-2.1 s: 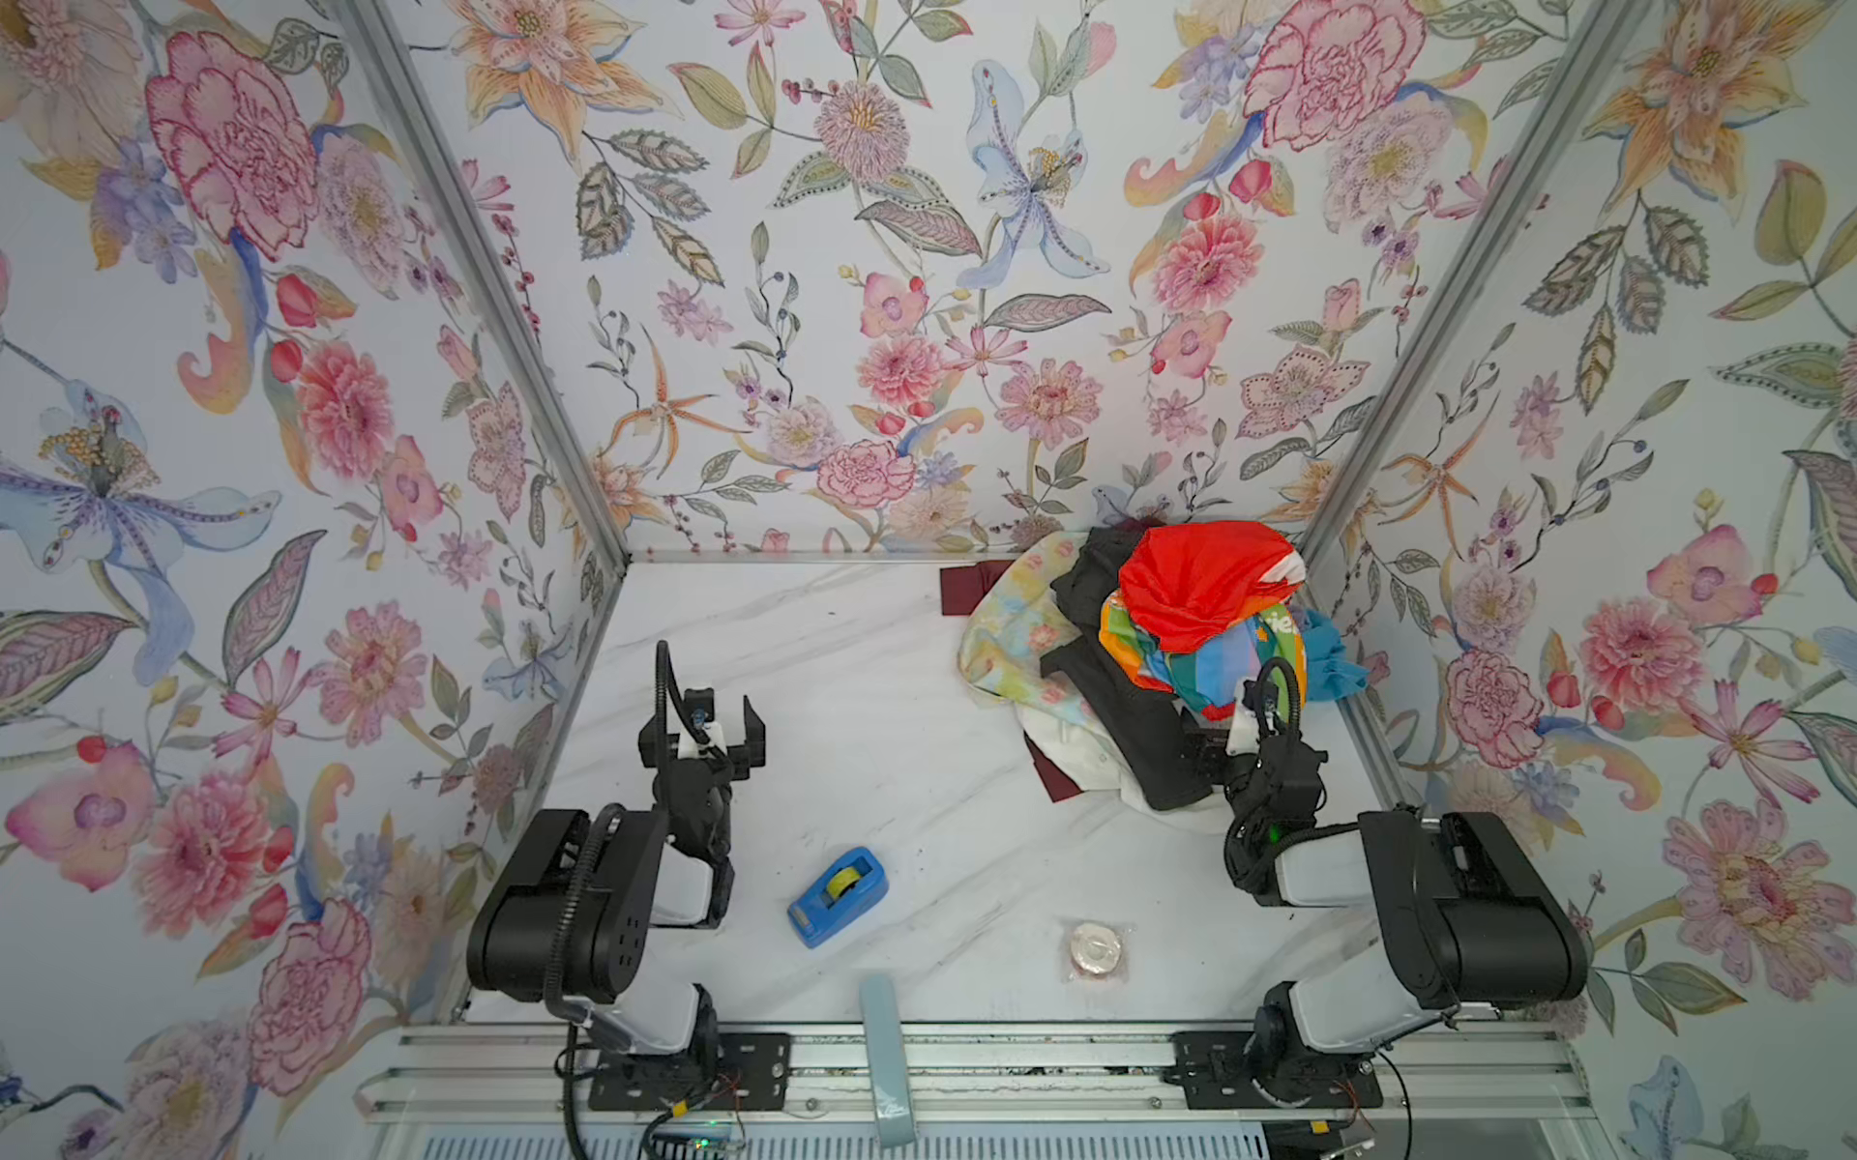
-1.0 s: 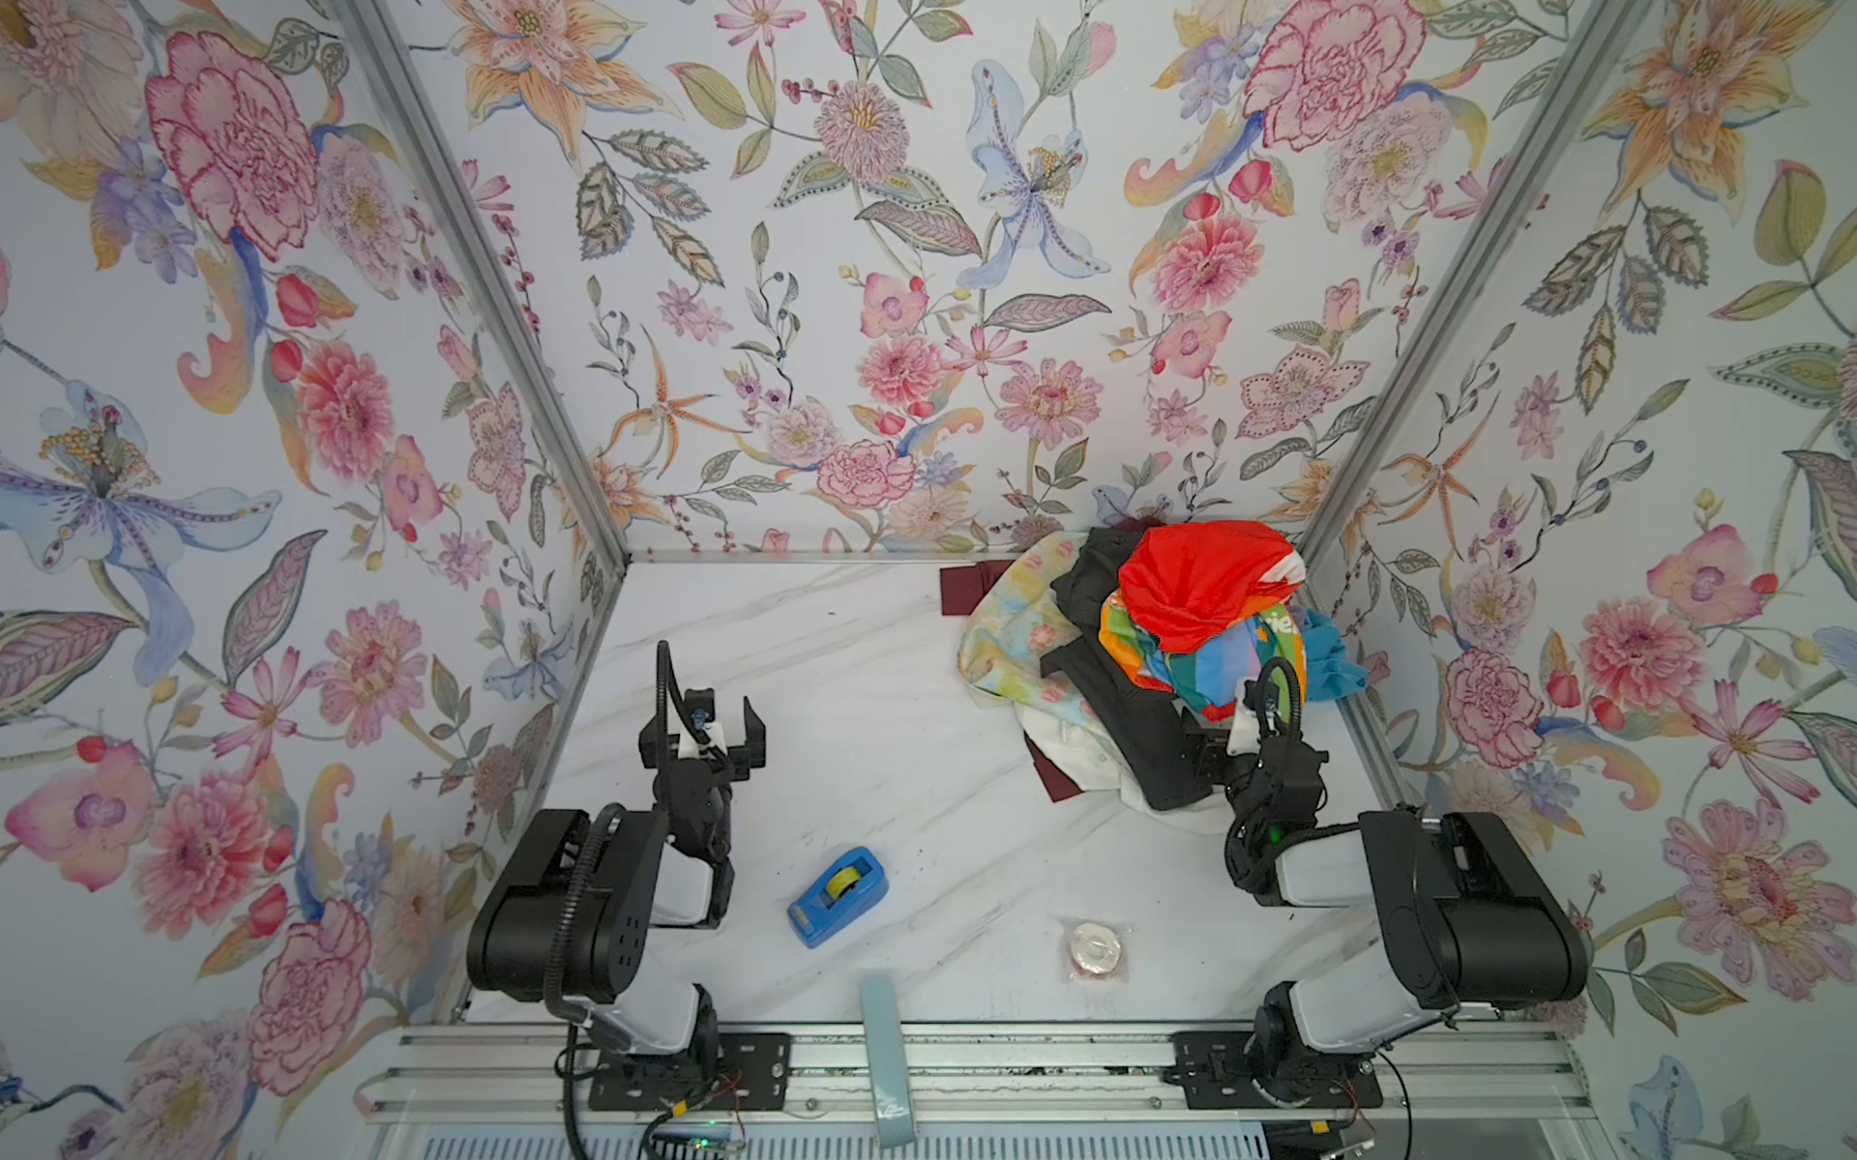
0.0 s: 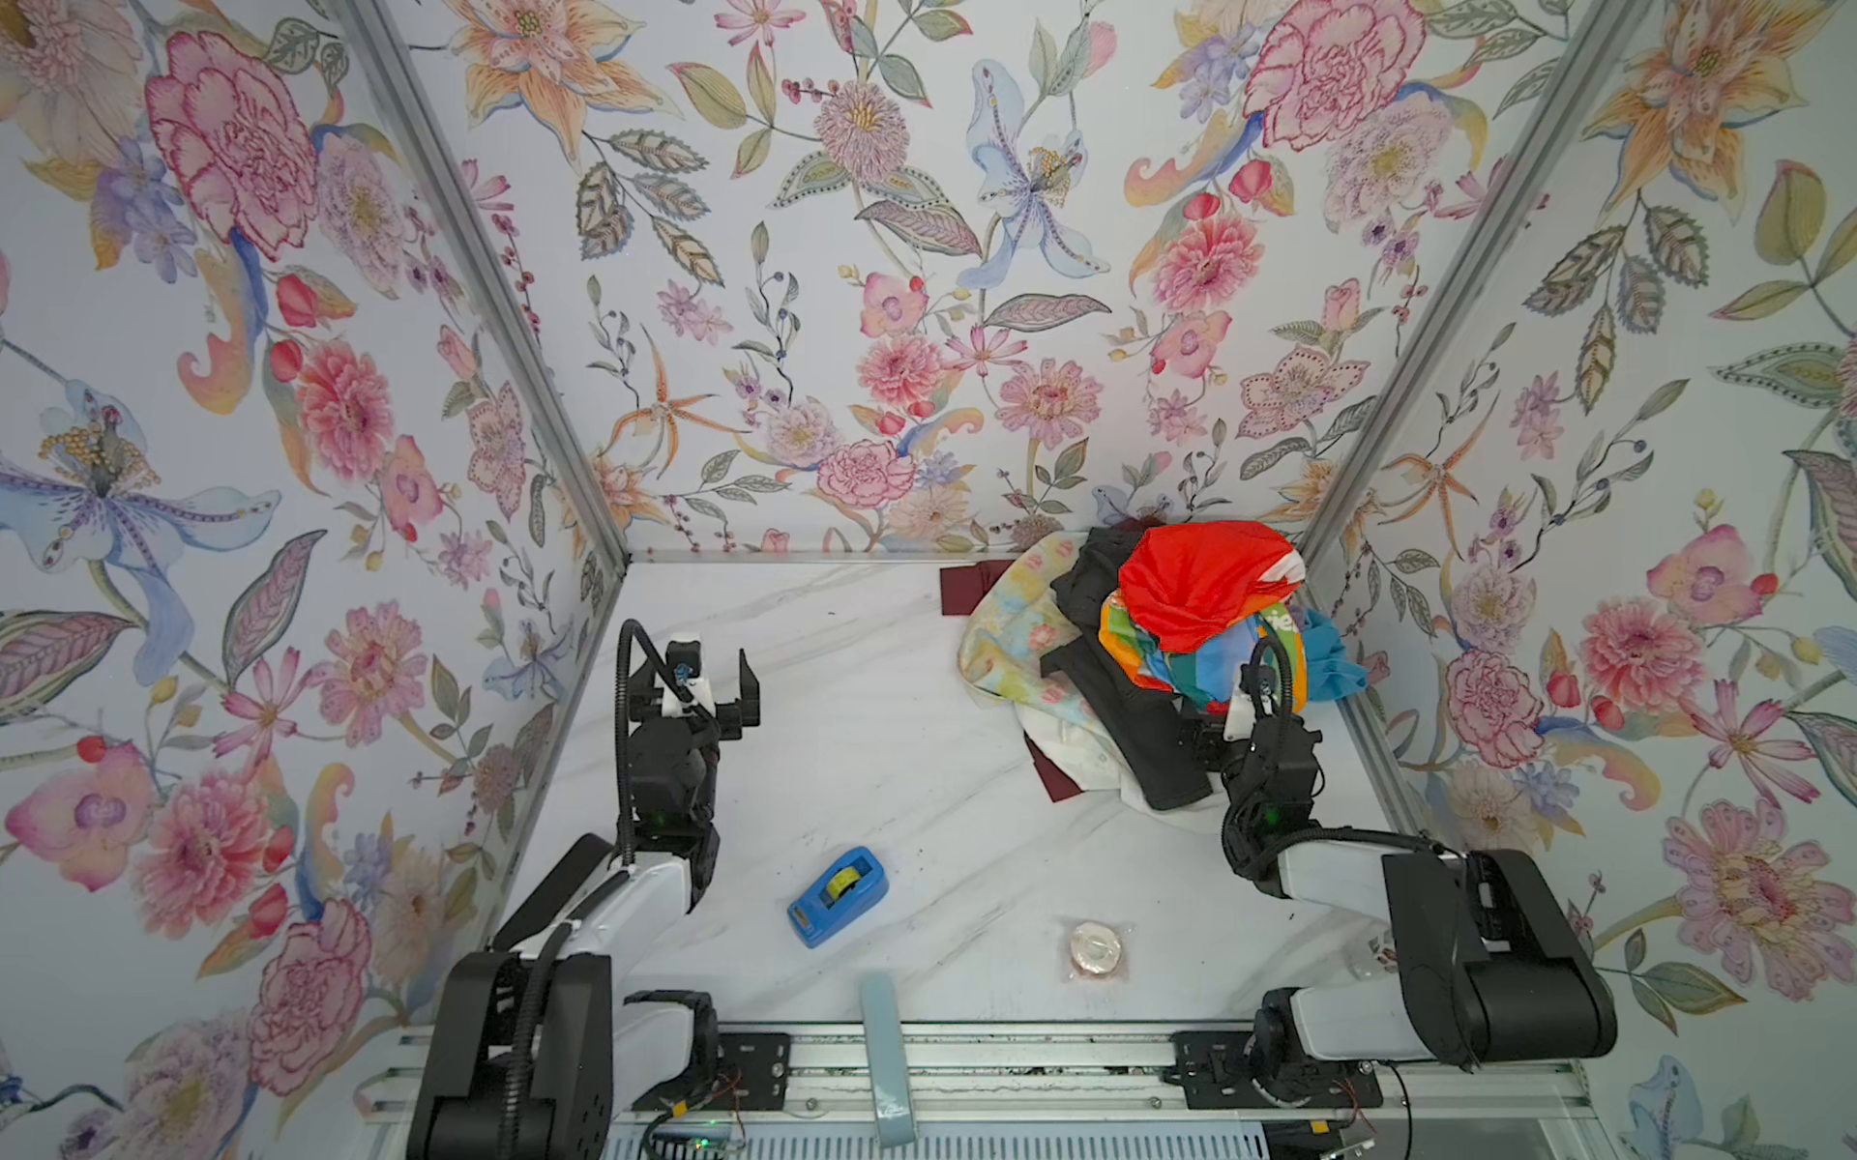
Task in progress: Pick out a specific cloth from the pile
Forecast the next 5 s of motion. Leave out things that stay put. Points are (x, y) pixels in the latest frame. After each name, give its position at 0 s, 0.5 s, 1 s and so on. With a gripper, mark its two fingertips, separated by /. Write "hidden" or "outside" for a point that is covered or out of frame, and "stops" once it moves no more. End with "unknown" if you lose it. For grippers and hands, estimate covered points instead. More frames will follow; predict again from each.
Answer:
pastel floral cloth: (1033, 632) (1033, 632) (1033, 632) (1033, 632) (1033, 632) (1033, 632) (1035, 630) (1044, 621) (1059, 623) (1068, 612) (1066, 605)
robot's left gripper: (655, 655)/(739, 654) (739, 648)/(812, 679) (794, 669)/(850, 714) (818, 673)/(868, 718) (835, 678)/(882, 725) stops
robot's right gripper: (1187, 701)/(1262, 705) (1179, 664)/(1259, 667) (1097, 653)/(1174, 641) (1017, 650)/(1077, 631) (990, 652)/(1042, 634) (970, 675)/(1021, 657) (989, 680)/(1004, 676) (1011, 626)/(1012, 626) (1027, 595)/(1029, 594) (1025, 561)/(1027, 560) (1024, 542)/(1026, 541)

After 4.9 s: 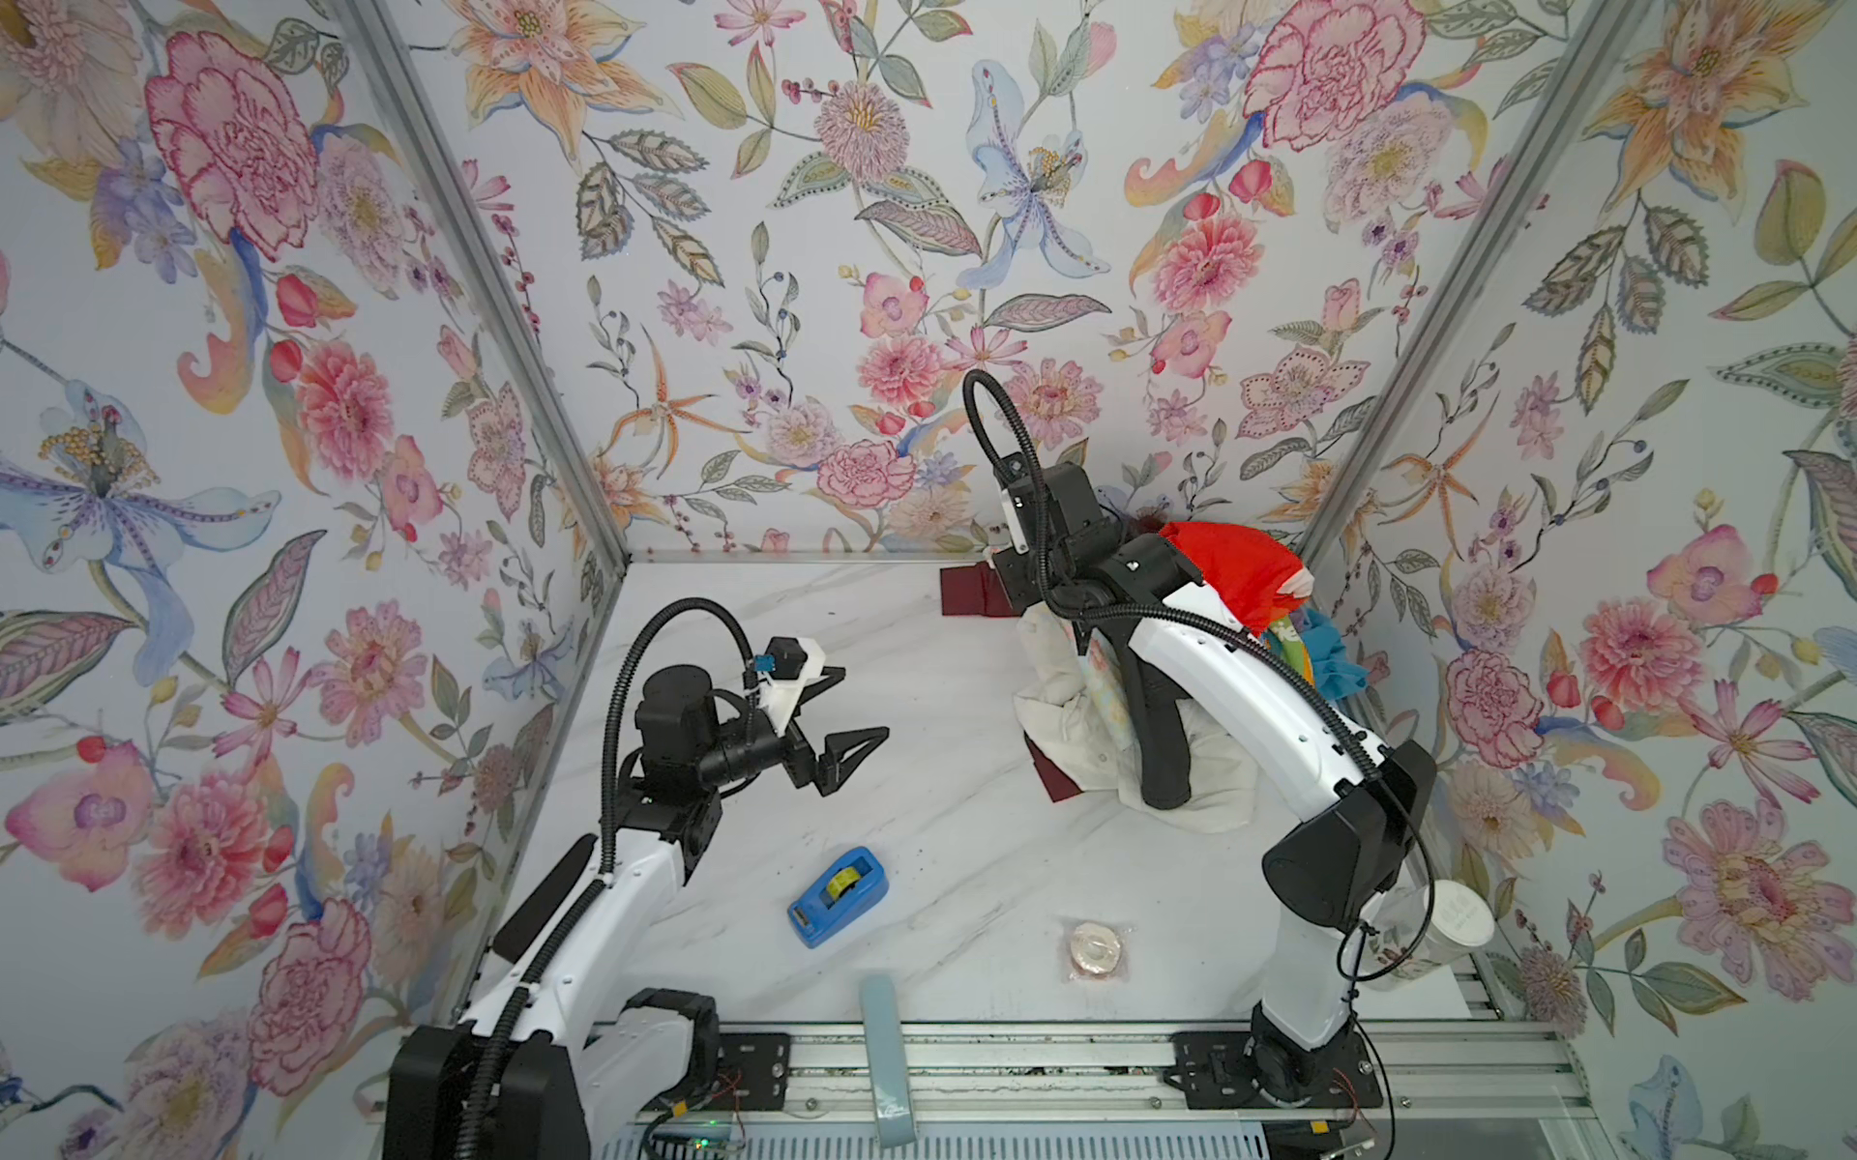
pastel floral cloth: (1068, 606) (1058, 599) (1025, 590) (986, 582) (973, 562) (966, 539) (926, 555) (851, 592) (828, 638) (806, 684) (787, 709)
robot's left gripper: (846, 674)/(887, 732) (845, 676)/(886, 733) (845, 675)/(886, 732) (845, 675)/(886, 732) (843, 673)/(885, 732) (835, 673)/(880, 736) (823, 676)/(873, 743) (794, 679)/(855, 742) stops
robot's right gripper: (1024, 550)/(1026, 549) (1027, 504)/(1029, 503) (1026, 478)/(1029, 478) (1021, 426)/(1023, 425) (1010, 409)/(1012, 408) (997, 347)/(1000, 346) (914, 374)/(916, 373) (809, 446)/(810, 445) (758, 512)/(759, 512) (784, 607)/(785, 607) (813, 711)/(814, 711)

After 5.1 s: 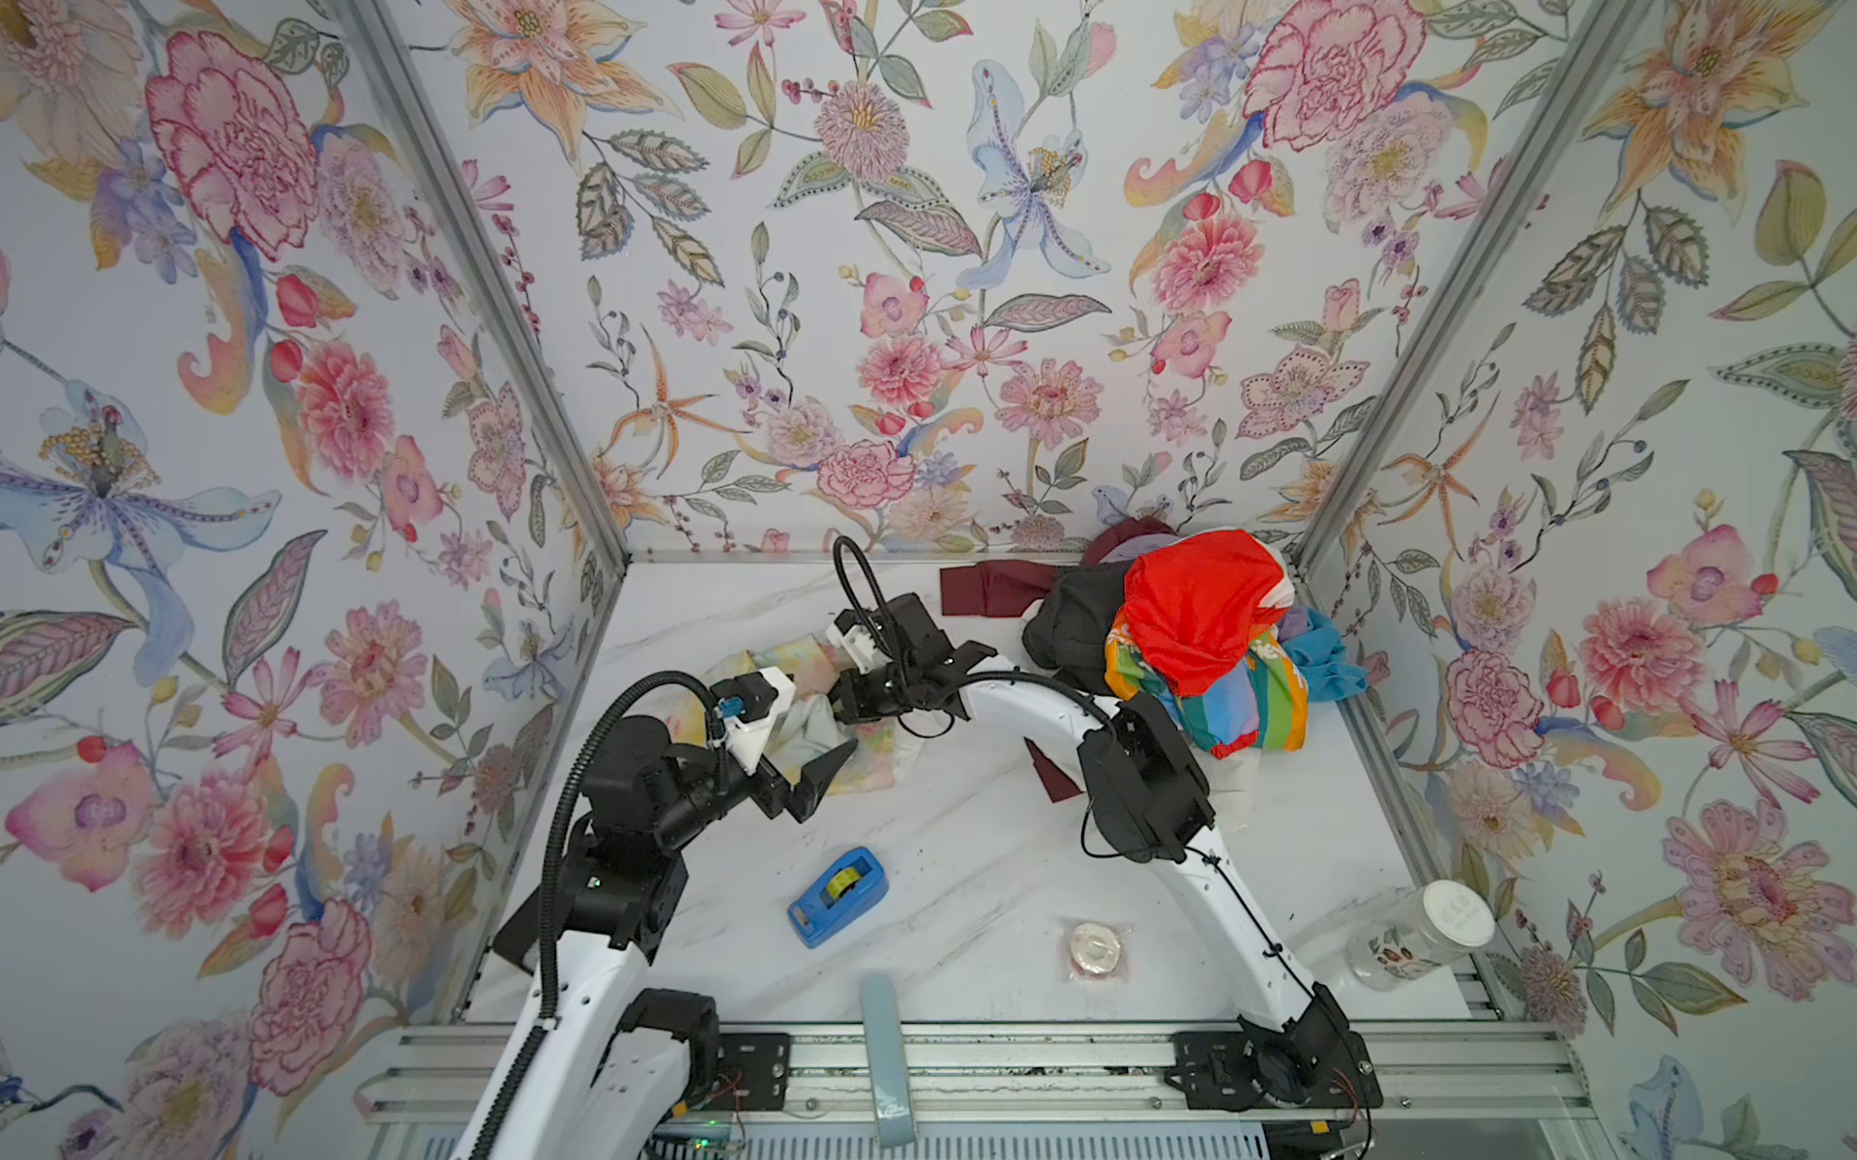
robot's left gripper: (794, 680)/(855, 742) (792, 675)/(854, 738) (786, 668)/(851, 729) (786, 666)/(851, 728) (786, 665)/(851, 726) (786, 663)/(851, 724) (791, 663)/(854, 724) (796, 666)/(857, 726) (746, 663)/(821, 699) (670, 697)/(753, 701) (642, 728)/(724, 720)
robot's right gripper: (816, 712)/(818, 712) (806, 714)/(830, 711) (791, 717)/(815, 716) (772, 688)/(796, 694) (762, 676)/(786, 684) (755, 657)/(788, 662) (795, 681)/(839, 682) (924, 657)/(977, 650) (1112, 640)/(1174, 646) (1164, 694)/(1237, 696) (1201, 723)/(1276, 729)

